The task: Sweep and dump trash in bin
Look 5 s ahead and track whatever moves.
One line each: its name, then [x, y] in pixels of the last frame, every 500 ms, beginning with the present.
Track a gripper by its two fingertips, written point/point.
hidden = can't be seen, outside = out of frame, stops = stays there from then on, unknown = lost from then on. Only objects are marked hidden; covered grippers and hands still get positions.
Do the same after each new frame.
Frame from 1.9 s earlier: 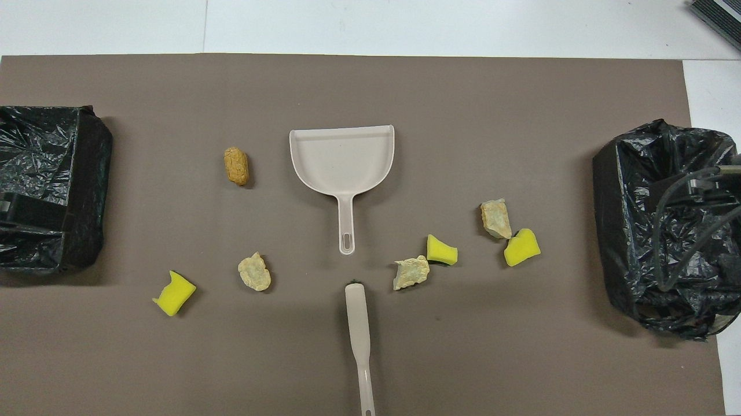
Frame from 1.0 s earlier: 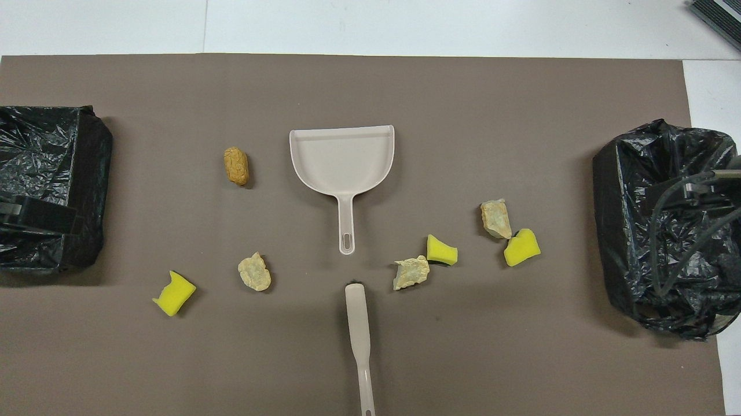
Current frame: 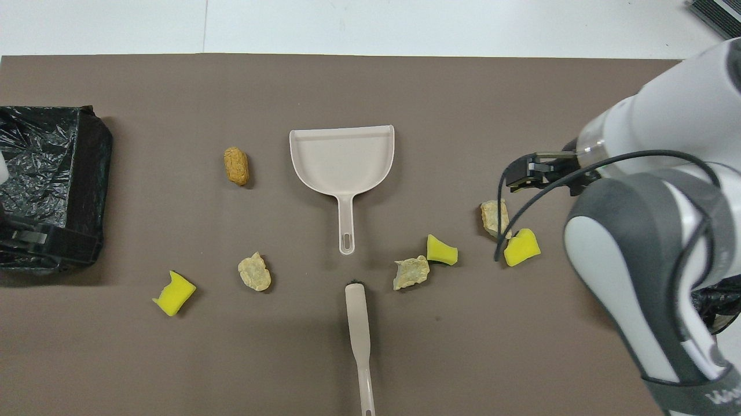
beige dustpan: [343, 171] [343, 171] [343, 171] [343, 171] [343, 171] [346, 169] [353, 158] [385, 134] [412, 146] [410, 164] [393, 185]
beige hand brush: [360, 347] [360, 347] [360, 347] [360, 347] [360, 347] [360, 347] [360, 347] [359, 344] [352, 327] [277, 232] [226, 165]
robot's left gripper: [91, 250]/[20, 238] [169, 318]/[102, 304] [280, 361]/[222, 354] [332, 377]/[279, 375] [348, 386]/[299, 387] [380, 387]/[334, 387] [378, 394]/[338, 393] [368, 394]/[351, 393] [338, 350]/[325, 349] [262, 253]/[249, 251] [195, 174]/[183, 171]
robot's right gripper: [568, 189]/[513, 186] [460, 206]/[410, 196] [412, 210]/[366, 201] [377, 220]/[333, 216] [366, 227]/[330, 226] [355, 225]/[340, 225] [367, 212]/[352, 213] [428, 184]/[414, 190] [478, 181]/[469, 192] [481, 187]/[473, 200] [444, 206]/[442, 221]

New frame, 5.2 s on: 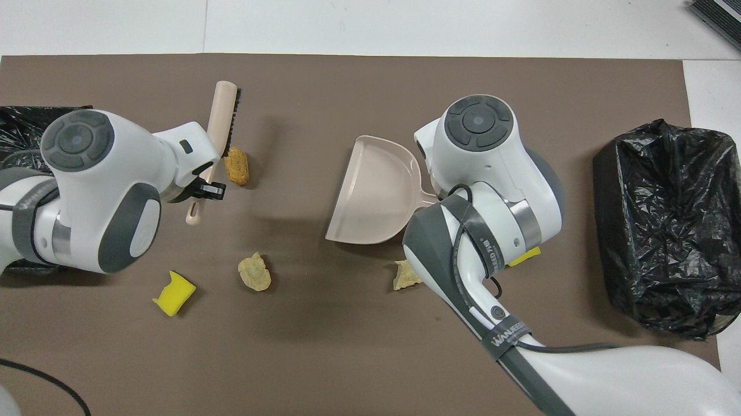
beige dustpan: [384, 193] [366, 239] [366, 241] [367, 245] [369, 248] [369, 248] stops
beige hand brush: [213, 148] [198, 140] [198, 155] [214, 242] [200, 269] [151, 304] [150, 315] [169, 317] [244, 286] [309, 285] [341, 298]
brown oval nugget: [236, 165] [236, 165] [236, 165] [269, 222] [283, 237] [296, 245] [299, 247] [299, 247] [306, 246] [354, 225] [368, 226]
yellow sponge piece with pointed corner: [175, 294] [175, 294] [175, 294] [175, 294] hidden [175, 294] [183, 289] [195, 283] [268, 255] [337, 251] [372, 256]
pale oval food scrap: [255, 272] [255, 272] [255, 272] [255, 272] [255, 272] [255, 272] [255, 272] [255, 272] [285, 274] [332, 281] [367, 283]
robot's left gripper: [184, 163]/[172, 159] [178, 177]/[167, 171] [185, 229]/[176, 222] [186, 286]/[176, 277] [162, 326]/[147, 322] [147, 352]/[131, 355] [146, 361]/[131, 367] [194, 348]/[180, 352] [260, 320]/[248, 323] [320, 325]/[308, 326] [355, 337]/[342, 336]
robot's right gripper: [435, 215]/[435, 230] [429, 223]/[430, 238] [431, 227]/[432, 242] [433, 228]/[435, 243] [435, 225]/[438, 240] [435, 226]/[438, 241] stops

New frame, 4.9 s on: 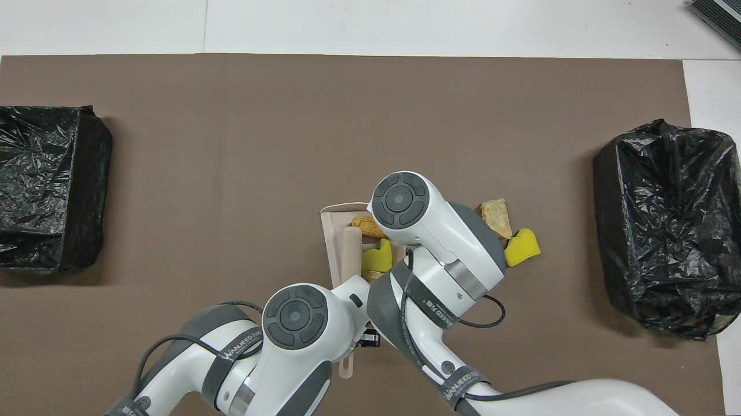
beige dustpan: [368, 254] [368, 254] [372, 243] [374, 232] [402, 205] [453, 187] [543, 173] [628, 182] [704, 209] [732, 218] [734, 220]
beige hand brush: [348, 298] [318, 298] [314, 331] [320, 353] [342, 381] stops
brown oval nugget: [369, 226] [365, 224] [371, 211] [375, 200] [402, 172] [451, 153] [539, 139] [625, 148] [702, 172] [723, 181] [674, 183]
yellow sponge piece with pointed corner: [376, 257] [357, 254] [359, 242] [361, 231] [387, 205] [437, 187] [523, 174] [610, 182] [689, 206] [710, 215] [670, 216]
pale oval food scrap: [370, 281] [358, 289] [360, 275] [361, 264] [386, 238] [435, 221] [520, 207] [605, 215] [683, 240] [709, 246] [662, 244]
robot's left gripper: [354, 338]/[341, 337] [325, 340]/[312, 340] [314, 376]/[300, 377] outside outside outside outside [328, 374]/[279, 376] [258, 306]/[206, 300] [164, 248]/[102, 235] [128, 226]/[59, 213]
robot's right gripper: [436, 231]/[438, 246] [436, 231]/[439, 246] [445, 224]/[448, 239] [453, 207]/[454, 222] [484, 189]/[486, 205] [531, 172]/[533, 188] [636, 165]/[636, 181] [730, 182]/[731, 199] outside outside outside

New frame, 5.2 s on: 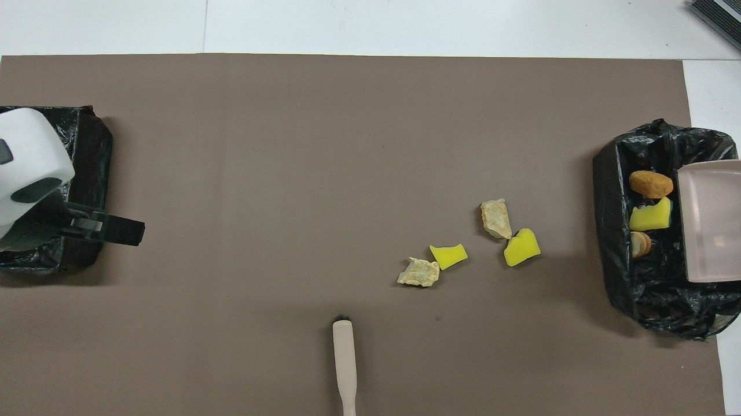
beige dustpan: [734, 221] [713, 206] [677, 194] [540, 165] [482, 163] [418, 180] [388, 188] [354, 186] [343, 186] stops
yellow sponge piece with pointed corner: [651, 216] [661, 227] hidden hidden hidden [662, 229] stops
robot's left gripper: [119, 226]/[49, 214] [99, 225]/[28, 212] [79, 225]/[8, 214] [77, 226]/[6, 215] [77, 226]/[5, 215] [77, 226]/[5, 215] [79, 226]/[7, 215] [81, 227]/[10, 215] [85, 225]/[13, 213] [134, 214]/[69, 200] [268, 215]/[216, 204]
robot's right gripper: outside outside [740, 182]/[739, 200] [611, 197]/[602, 211] [520, 221]/[506, 230] [433, 248]/[418, 252] [363, 255]/[348, 255] [349, 244]/[335, 244] [358, 244]/[324, 243] [398, 250]/[351, 250] [415, 323]/[366, 325]

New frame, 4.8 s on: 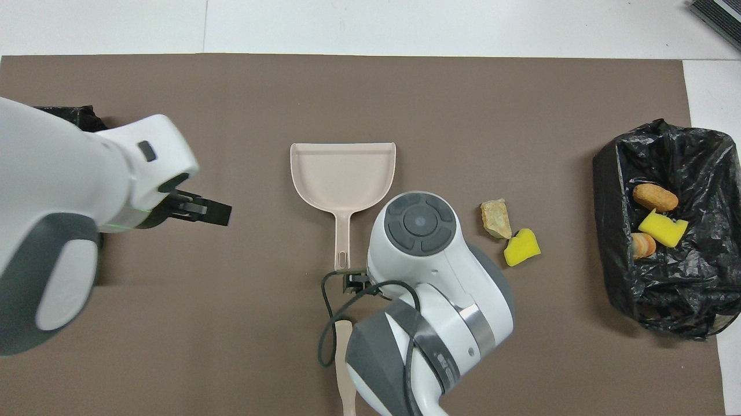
beige dustpan: [343, 187] [343, 187] [343, 187] [343, 187] [347, 180] [337, 201] [335, 229] [339, 246] [347, 263] [348, 271] [348, 278]
beige hand brush: [346, 379] [346, 379] [346, 379] [346, 379] [346, 379] [345, 379] [354, 371] [409, 336] [470, 273] [519, 257] [569, 241]
robot's left gripper: [224, 213]/[166, 200] [325, 220]/[279, 212] [360, 245]/[318, 236] [346, 241]/[329, 237] [307, 234]/[295, 225] [276, 247]/[270, 232] [269, 253]/[268, 237] [277, 265]/[274, 250] [282, 293]/[278, 278] [284, 312]/[280, 296] [287, 314]/[281, 299]
robot's right gripper: [412, 292]/[363, 293] [411, 367]/[365, 372] outside outside outside outside [374, 402]/[361, 402] [432, 360]/[418, 360] [486, 297]/[473, 298] [542, 275]/[529, 276] [587, 267]/[575, 270]

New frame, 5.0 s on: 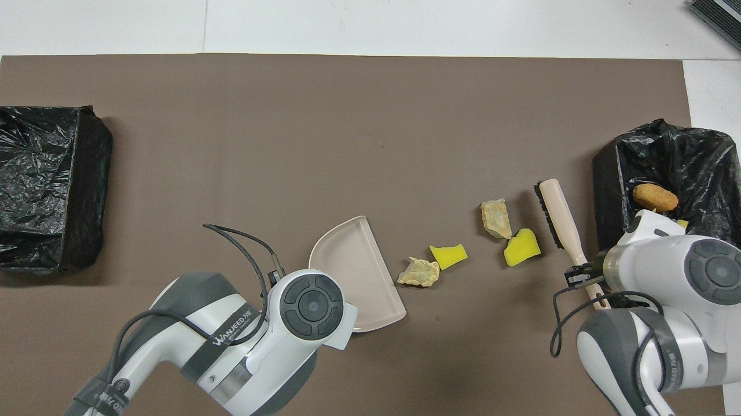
beige dustpan: [348, 278] [348, 280] [347, 281] [347, 283] [346, 283] [342, 284] [341, 283] [339, 284] [286, 267] [214, 246] [60, 193]
beige hand brush: [571, 240] [556, 245] [547, 246] [468, 264] [406, 296] [387, 309] [430, 282] [448, 273] [436, 280] [408, 300] [347, 352]
pale jagged food scrap: [419, 273] [419, 273] [419, 273] [399, 276] [352, 308] [330, 316] [336, 300] [331, 299] [278, 283] [207, 265] [61, 220]
small yellow sponge wedge: [448, 255] [448, 255] [448, 255] [410, 252] [354, 275] [329, 285] [338, 271] [337, 270] [283, 252] [211, 232] [59, 183]
pale rectangular food scrap: [496, 218] [496, 218] [496, 218] [430, 231] [369, 260] [343, 270] [361, 261] [362, 262] [310, 244] [239, 223] [88, 166]
yellow sponge chunk: [522, 247] [520, 248] [518, 250] [443, 264] [379, 295] [355, 305] [371, 297] [368, 299] [317, 282] [248, 262] [106, 207]
robot's left gripper: [287, 314]/[281, 299] [285, 316]/[279, 301] [285, 320]/[279, 305] [285, 320]/[279, 305] [281, 316]/[276, 300] [273, 305]/[270, 289] [276, 295]/[275, 279] [266, 287]/[268, 271] [187, 261]/[189, 245] [55, 237]/[55, 219] outside
robot's right gripper: [586, 267]/[575, 270] [570, 269]/[559, 274] [528, 268]/[517, 272] [467, 291]/[456, 294] [409, 327]/[399, 330] [406, 333]/[396, 338] [455, 305]/[445, 310] [469, 294]/[458, 299] [452, 300]/[440, 304] [387, 353]/[375, 355] [352, 389]/[339, 390]

